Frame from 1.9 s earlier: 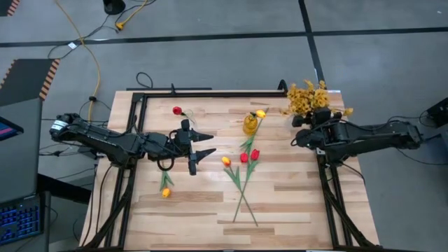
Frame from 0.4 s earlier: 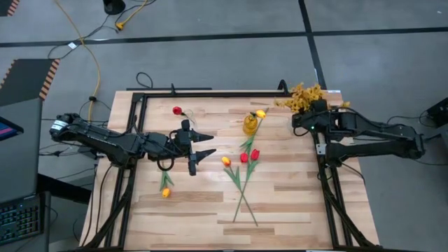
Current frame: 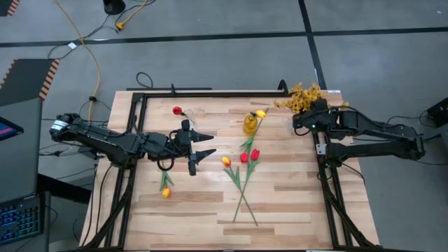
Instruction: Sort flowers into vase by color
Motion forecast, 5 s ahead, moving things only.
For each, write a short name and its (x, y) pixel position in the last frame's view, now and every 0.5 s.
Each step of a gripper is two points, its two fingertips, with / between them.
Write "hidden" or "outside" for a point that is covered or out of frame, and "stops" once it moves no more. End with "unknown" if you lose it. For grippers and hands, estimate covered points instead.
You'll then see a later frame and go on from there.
robot's left gripper: (214, 138)/(216, 149) (214, 138)/(216, 149) (214, 138)/(216, 149) (214, 138)/(216, 149) (214, 138)/(216, 149) (214, 138)/(216, 149) (214, 138)/(216, 149) (214, 138)/(216, 149) (214, 138)/(216, 149) (214, 143)/(216, 154) (202, 146)/(203, 157)
robot's right gripper: (300, 111)/(309, 109) (300, 117)/(309, 115) (299, 119)/(308, 117) (299, 125)/(307, 122) (302, 138)/(309, 136) (302, 127)/(309, 125) (301, 128)/(308, 125) (301, 130)/(306, 127) (288, 141)/(292, 137) (272, 159)/(277, 153) (254, 171)/(258, 165)

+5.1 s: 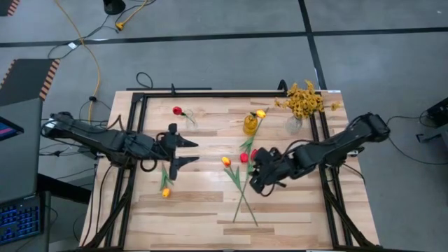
yellow tulip with red tinge: (237, 183) (237, 183) (237, 183) (238, 183) (239, 182) (240, 182) (241, 173) (244, 160) (252, 147) (252, 134) (247, 120)
robot's left gripper: (198, 146)/(199, 157) (188, 144)/(189, 155) (189, 144)/(190, 155) (189, 144)/(190, 155) (189, 144)/(190, 155) (189, 144)/(190, 155) (188, 144)/(189, 155) (182, 138)/(183, 149) stops
robot's right gripper: (250, 173)/(254, 167) (233, 182)/(238, 176) (230, 178)/(235, 172) (230, 175)/(235, 169) (231, 176)/(236, 171) (233, 176)/(234, 174) (231, 173)/(232, 172) (239, 152)/(240, 151) (255, 140)/(255, 139) (239, 133)/(239, 132) (232, 116)/(233, 115)

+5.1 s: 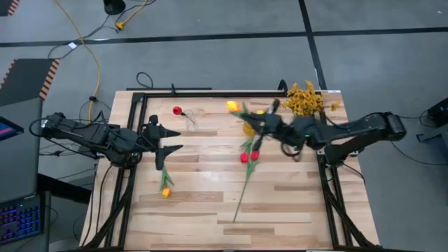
yellow tulip with red tinge: (246, 118) (279, 128) (265, 134) (259, 133) (256, 128) (253, 122) (251, 118) (250, 115) stops
robot's right gripper: (241, 114)/(241, 113) (276, 127)/(277, 127) (263, 133)/(263, 132) (257, 131)/(258, 130) (252, 126)/(252, 125) (247, 120)/(247, 119) (247, 113)/(248, 112) (248, 109)/(249, 107) (247, 106)/(248, 105) stops

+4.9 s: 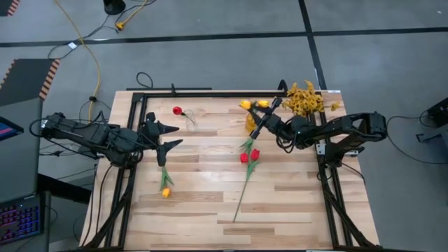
robot's left gripper: (180, 129)/(183, 140) (180, 130)/(183, 140) (180, 130)/(183, 140) (180, 130)/(183, 140) (180, 131)/(183, 141) (181, 137)/(183, 147) (167, 152)/(169, 160) (164, 164)/(163, 174) (167, 171)/(162, 179) stops
robot's right gripper: (246, 106)/(248, 104) (245, 107)/(250, 102) (246, 110)/(252, 104) (246, 117)/(252, 111) (245, 131)/(251, 124) (247, 146)/(252, 138) (247, 152)/(251, 144) stops

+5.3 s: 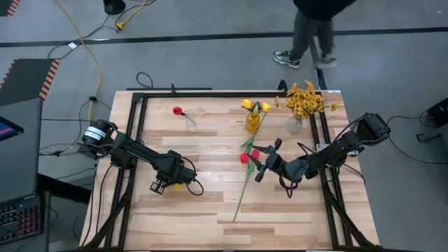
yellow tulip: (167, 172) (193, 172) (228, 157) (247, 143) (251, 135) (252, 129) (253, 122) (253, 120) (252, 119) (251, 118) (250, 114)
robot's left gripper: (165, 175)/(165, 176) (189, 179)/(189, 179) (233, 163)/(233, 163) (252, 138)/(252, 138) (254, 123)/(254, 123) (253, 114)/(253, 114) (256, 114)/(256, 114) (256, 113)/(256, 113) (255, 111)/(255, 111) (252, 112)/(253, 112) (251, 108)/(252, 109)
robot's right gripper: (247, 153)/(251, 146) (250, 159)/(254, 150) (267, 155)/(272, 145) stops

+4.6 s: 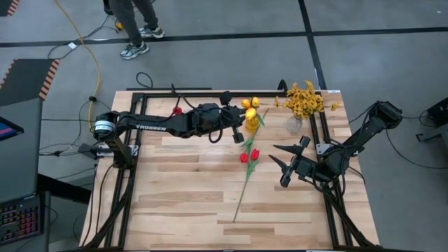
robot's left gripper: (252, 111)/(253, 112) (251, 107)/(251, 108) (249, 104)/(252, 110) (247, 103)/(251, 111) (245, 106)/(249, 115) (241, 105)/(244, 114) (234, 122)/(236, 132) (227, 143)/(227, 153) (219, 147)/(217, 157) stops
robot's right gripper: (269, 155)/(274, 145) (269, 155)/(274, 145) (269, 155)/(274, 145) (269, 155)/(274, 145) (269, 155)/(274, 145) (269, 155)/(274, 145) (269, 155)/(274, 145) (268, 157)/(272, 148) (260, 167)/(263, 159) (250, 176)/(254, 170) (248, 178)/(254, 174)

